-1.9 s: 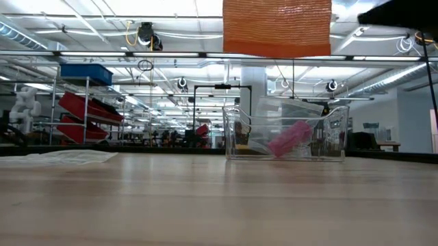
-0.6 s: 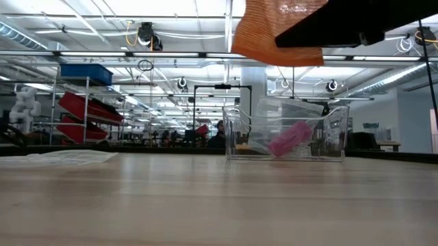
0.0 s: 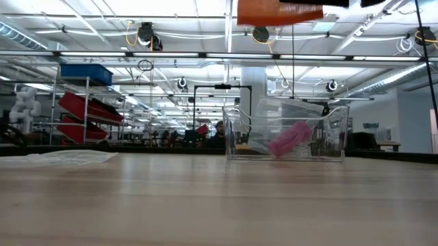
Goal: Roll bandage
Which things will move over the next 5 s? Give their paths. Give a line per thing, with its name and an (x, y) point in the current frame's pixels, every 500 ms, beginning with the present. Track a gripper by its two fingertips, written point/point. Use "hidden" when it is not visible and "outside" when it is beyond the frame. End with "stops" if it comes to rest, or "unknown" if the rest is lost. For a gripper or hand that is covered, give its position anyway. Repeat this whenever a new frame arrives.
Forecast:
orange bandage: (281, 5) hidden hidden hidden (288, 2) (282, 4) (276, 6) (273, 12) (268, 17) (256, 16) (257, 2)
robot's left gripper: outside outside outside outside (243, 1)/outside outside (244, 1)/(244, 1) (243, 15)/(243, 15) (243, 16)/(243, 15) (229, 13)/(229, 13) outside
robot's right gripper: (282, 1)/(282, 1) outside outside outside outside outside outside outside outside outside outside

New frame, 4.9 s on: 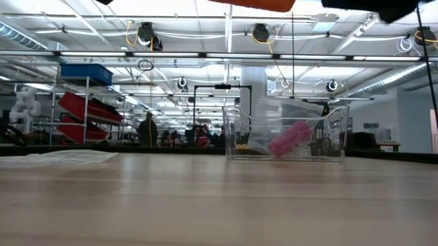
orange bandage: (257, 2) (258, 2) (258, 2) (258, 2) (257, 1) hidden (275, 1) hidden hidden hidden (279, 22)
robot's left gripper: outside (213, 4)/(212, 6) outside outside outside outside outside outside outside outside (254, 5)/(254, 3)
robot's right gripper: outside/(323, 1) outside outside/(299, 16) outside/(286, 8) outside outside (285, 7)/(285, 7) (286, 1)/(284, 12) outside outside outside

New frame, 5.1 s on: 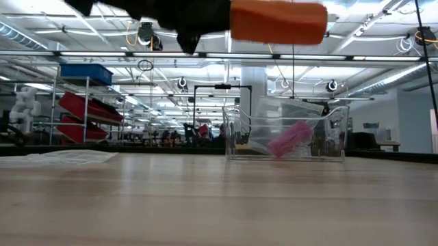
orange bandage: (279, 22) (255, 58) (232, 90) (241, 118) (240, 133) (240, 147) (238, 151) (239, 151) (237, 121) (224, 107) (227, 91)
robot's left gripper: (250, 22)/(250, 21) (228, 58)/(228, 57) (203, 87)/(203, 86) (217, 122)/(217, 122) (217, 147)/(217, 146) (212, 162)/(213, 157) (212, 162)/(213, 158) (213, 161)/(214, 157) (213, 129)/(211, 118) (201, 115)/(194, 104) (202, 98)/(194, 84)
robot's right gripper: outside outside outside outside outside outside outside/(322, 9) (322, 4)/(314, 23) (312, 24)/(306, 40) outside/(287, 26) (275, 42)/(273, 73)

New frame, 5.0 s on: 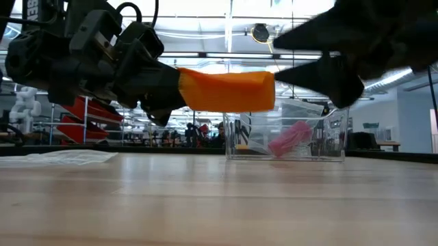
orange bandage: (227, 91) (228, 100) (231, 105) (215, 150) (214, 152) (210, 150) (208, 150) stops
robot's left gripper: (202, 98)/(194, 84) (204, 103)/(200, 91) (206, 99)/(202, 86) (184, 159)/(184, 154) (186, 157)/(185, 152) (169, 156)/(164, 147) (151, 138)/(149, 134) (102, 135)/(100, 135) (68, 146)/(64, 152) (75, 148)/(70, 155) (77, 159)/(75, 162)
robot's right gripper: (275, 42)/(273, 73) (277, 69)/(281, 101) (254, 78)/(258, 104) (260, 104)/(265, 126) (215, 117)/(222, 133) (214, 127)/(222, 141) (213, 120)/(217, 132) (218, 67)/(220, 83) (222, 69)/(224, 85) (220, 70)/(223, 86) (219, 72)/(222, 85)

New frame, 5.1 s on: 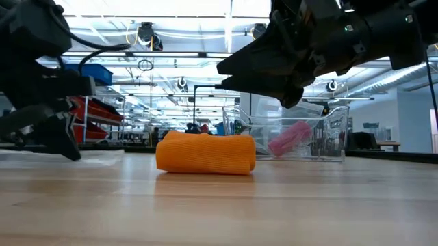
clear plastic zip bag: (60, 159) (106, 121) (128, 122) (146, 123) (146, 121) (156, 118) (184, 114) (211, 111) (217, 105) (208, 97) (202, 94)
robot's left gripper: (75, 160)/(75, 161) (131, 81)/(131, 81) (163, 88)/(163, 88) (170, 74)/(170, 75) (176, 70)/(176, 70) (178, 72)/(178, 72) (178, 76)/(178, 76) (195, 64)/(192, 69) (195, 47)/(193, 53) (203, 33)/(204, 38) (213, 35)/(213, 37)
robot's right gripper: (218, 70)/(222, 84) (202, 49)/(206, 62) (177, 32)/(186, 40) (182, 63)/(191, 69) (178, 83)/(186, 88) (196, 96)/(196, 96) (207, 87)/(207, 87) (224, 72)/(224, 72) (236, 77)/(236, 77) (230, 64)/(230, 64) (214, 60)/(214, 60)

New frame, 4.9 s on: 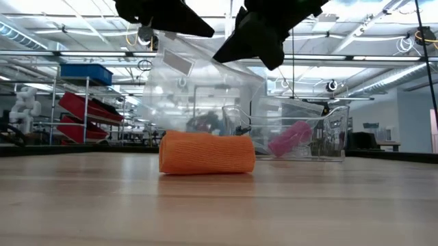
clear plastic zip bag: (201, 91) (214, 99) (226, 100) (218, 100) (218, 96) (218, 93) (227, 87) (221, 86) (222, 85) (218, 90) (213, 101)
robot's left gripper: (213, 33)/(213, 34) (204, 54)/(203, 56) (199, 68)/(197, 71) (197, 71)/(197, 71) (194, 80)/(194, 80) (202, 71)/(202, 71) (209, 55)/(210, 55) (209, 53)/(209, 53) (211, 56)/(211, 56) stops
robot's right gripper: (216, 58)/(216, 58) (209, 56)/(209, 56) (207, 54)/(207, 54) (208, 60)/(208, 60) (229, 17)/(231, 15) (209, 46)/(211, 39) (233, 70)/(231, 59) (233, 58)/(232, 52) (229, 62)/(229, 62) (231, 69)/(231, 69) (231, 70)/(231, 70)

